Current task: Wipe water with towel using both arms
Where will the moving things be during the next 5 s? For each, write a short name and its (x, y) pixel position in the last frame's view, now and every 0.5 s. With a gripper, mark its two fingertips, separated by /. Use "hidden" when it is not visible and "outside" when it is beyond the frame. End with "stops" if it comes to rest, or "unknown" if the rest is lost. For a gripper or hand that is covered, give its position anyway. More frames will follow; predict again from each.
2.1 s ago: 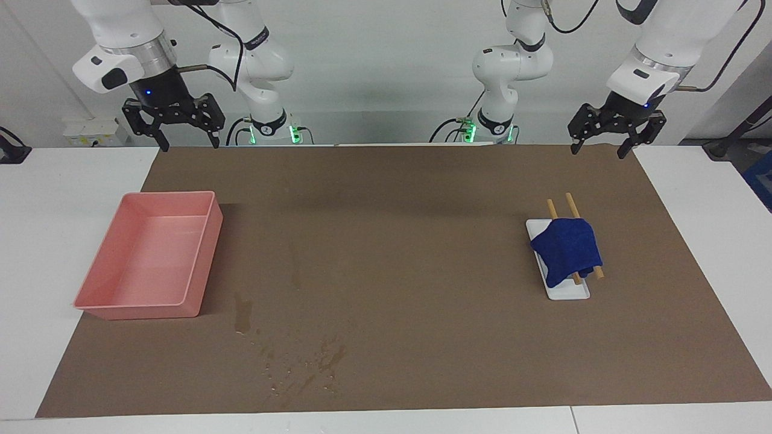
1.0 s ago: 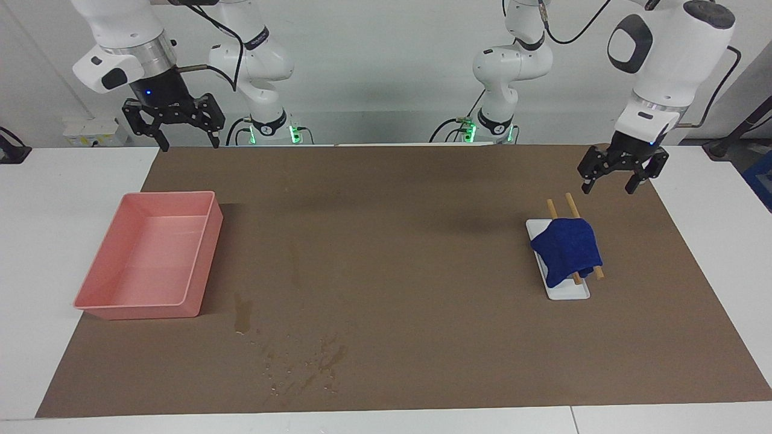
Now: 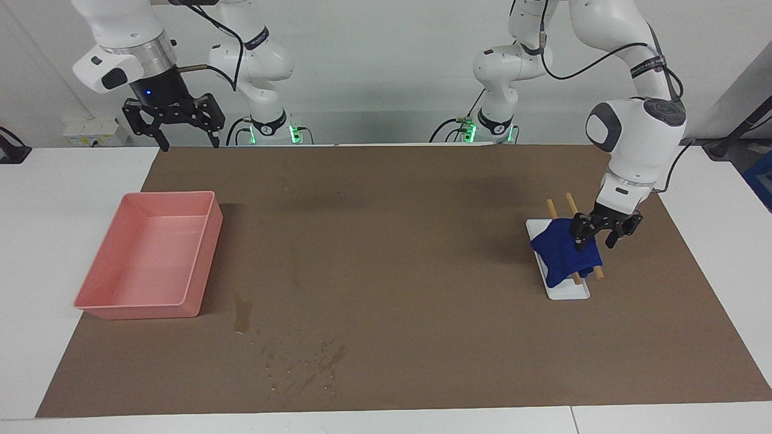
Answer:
blue towel: (567, 250) (567, 250) (568, 248) (569, 245) (457, 218) (401, 221) (375, 212) (345, 196) (346, 191) (343, 192) (340, 190)
robot's left gripper: (574, 248)/(599, 246) (584, 249)/(592, 248) (589, 245)/(592, 245) (567, 229)/(569, 228) (479, 206)/(480, 205) (423, 201)/(422, 199) (383, 191)/(381, 189) (347, 169)/(345, 167) (350, 169)/(348, 167) (350, 172)/(348, 170) (343, 169)/(342, 168)
robot's right gripper: (168, 148)/(215, 145) (168, 148)/(215, 145) (168, 148)/(215, 145) (168, 147)/(215, 144) (188, 148)/(234, 142) (254, 147)/(285, 150) (293, 153)/(310, 163) (327, 180)/(334, 194) (333, 180)/(341, 197) (336, 180)/(345, 192) (337, 186)/(340, 188)

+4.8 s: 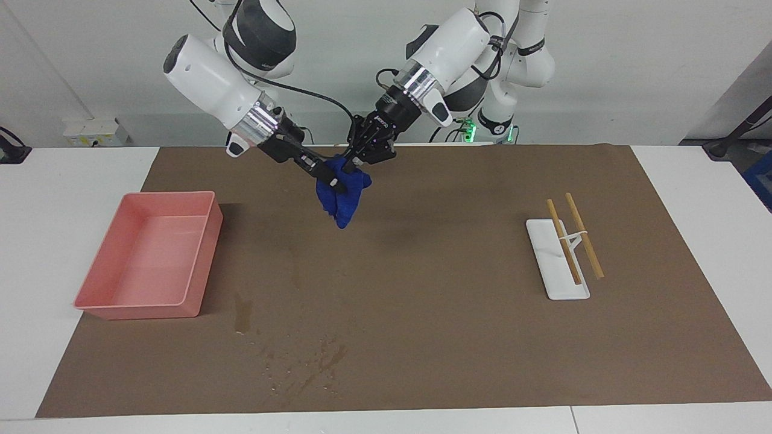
blue towel: (343, 190) (337, 189) (295, 202) (269, 217) (276, 233) (290, 248) (293, 265) (292, 290) (292, 304) (291, 305) (281, 284)
robot's left gripper: (345, 170)/(343, 168) (349, 172)/(340, 162) (403, 195)/(385, 179) (477, 225)/(474, 211) (522, 218)/(549, 208) (553, 186)/(592, 185) (568, 168)/(609, 171) (556, 166)/(596, 170) stops
robot's right gripper: (337, 185)/(343, 190) (332, 185)/(335, 186) (288, 192)/(293, 191) (261, 218)/(265, 217) (276, 223)/(280, 222) (290, 242)/(294, 241) (293, 266)/(298, 264) (292, 291)/(297, 290) (292, 303)/(297, 302) (291, 301)/(295, 300) (270, 270)/(275, 269)

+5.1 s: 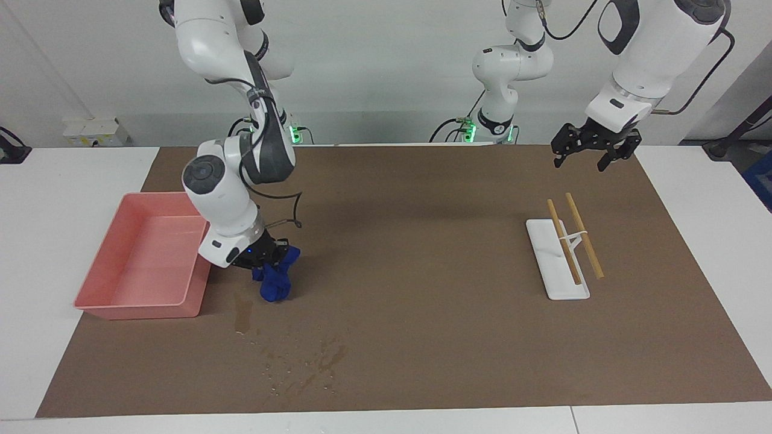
blue towel: (276, 274) (195, 213) (150, 229) (160, 254) (169, 262) stops
robot's right gripper: (263, 252)/(267, 250) (185, 208)/(191, 206) (136, 229)/(142, 227) (135, 250)/(151, 243) (133, 226)/(175, 208) (156, 167)/(203, 153) (169, 158)/(215, 148) (186, 156)/(232, 146) (184, 159)/(229, 148) (186, 166)/(231, 155) (176, 166)/(222, 157)

